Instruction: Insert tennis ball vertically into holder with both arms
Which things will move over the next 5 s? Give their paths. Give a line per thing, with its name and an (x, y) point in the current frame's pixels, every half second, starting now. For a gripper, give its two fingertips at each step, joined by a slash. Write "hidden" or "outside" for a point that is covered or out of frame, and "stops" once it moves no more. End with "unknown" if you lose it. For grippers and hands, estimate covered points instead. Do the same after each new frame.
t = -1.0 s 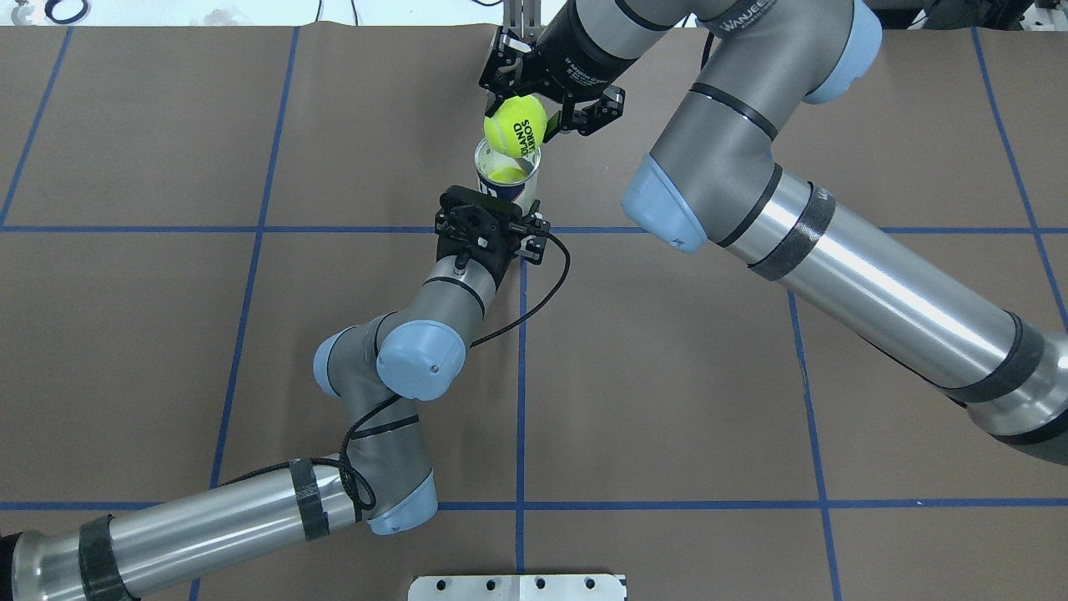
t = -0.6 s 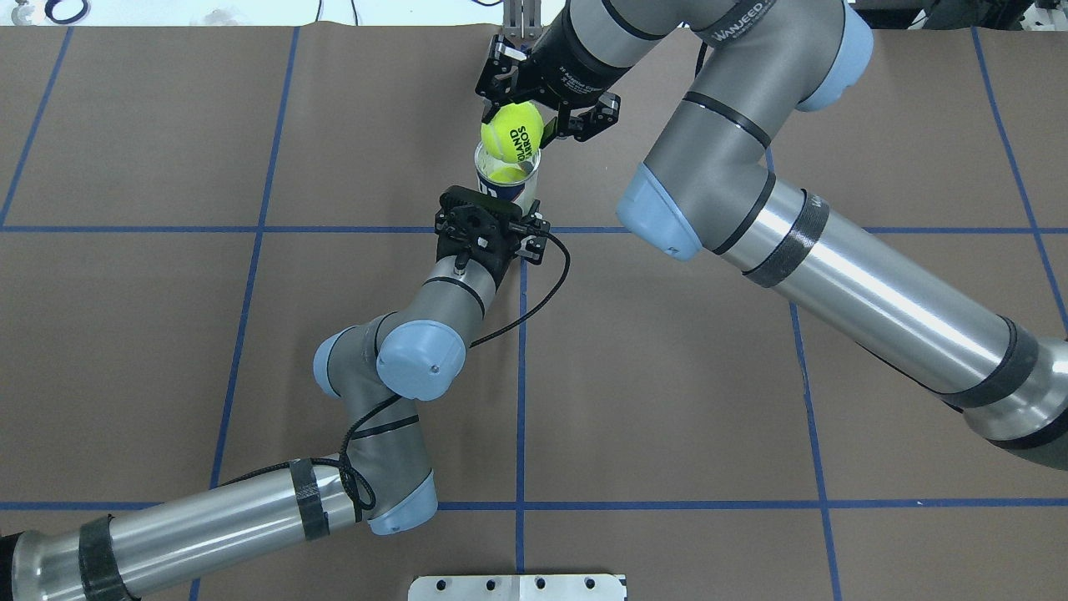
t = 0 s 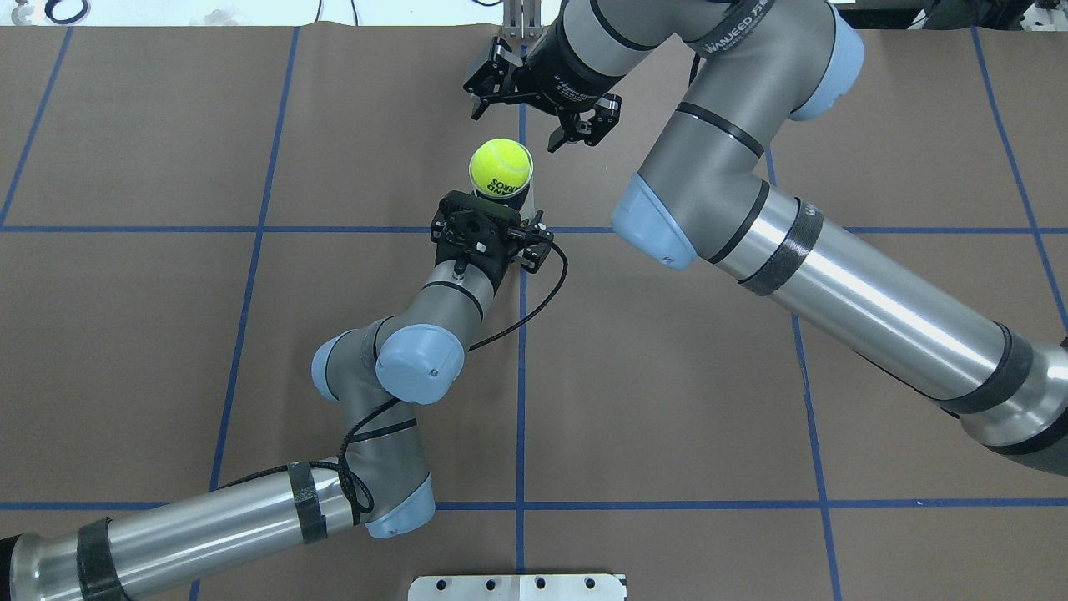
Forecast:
yellow tennis ball: (501, 169) (507, 164) (504, 165) (506, 165) (506, 179) (506, 189) stops
robot's left gripper: (477, 195)/(535, 214) (477, 196)/(536, 215) (478, 196)/(537, 215) (478, 196)/(536, 215) (477, 196)/(535, 216) (476, 196)/(535, 215) (476, 198)/(534, 217) (481, 209)/(538, 230) (475, 262)/(533, 287) (416, 319)/(471, 348) (300, 294)/(355, 322)
robot's right gripper: (477, 115)/(544, 144) (476, 114)/(544, 143) (475, 114)/(529, 137) (497, 134)/(498, 134) (500, 159)/(500, 159) (498, 161)/(498, 161) (482, 142)/(514, 154) (479, 98)/(548, 126) (486, 69)/(557, 102) (542, 5)/(613, 47) outside/(711, 28)

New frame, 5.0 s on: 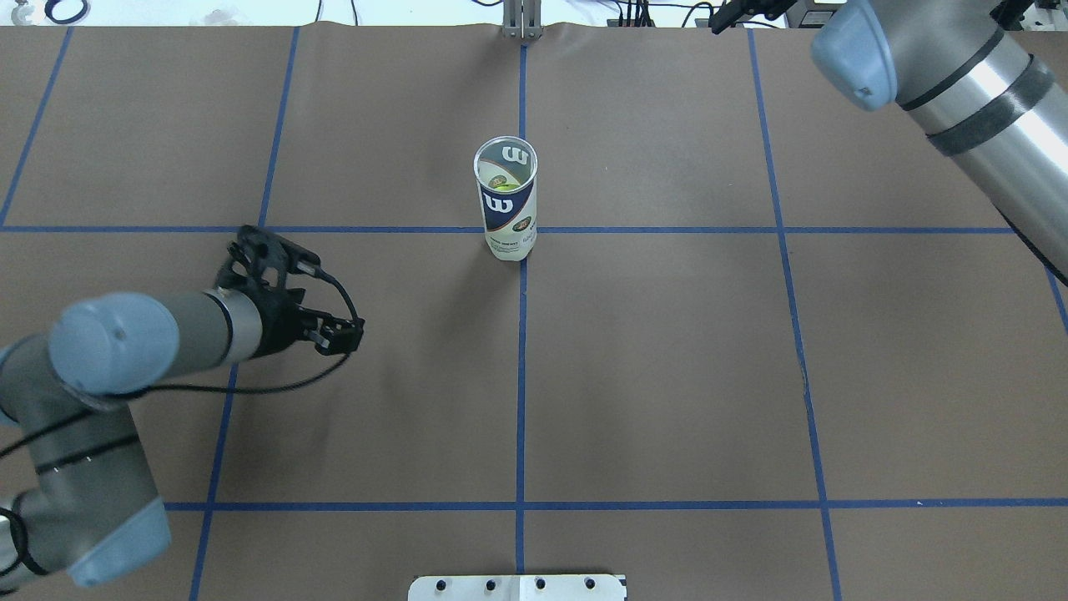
robot's left gripper: (305, 296)/(360, 325) (161, 223)/(220, 249) outside/(40, 175) outside outside outside outside outside outside stops
robot's right gripper: outside/(706, 27) (774, 39)/(830, 60) (908, 116)/(961, 114) outside outside outside outside outside stops

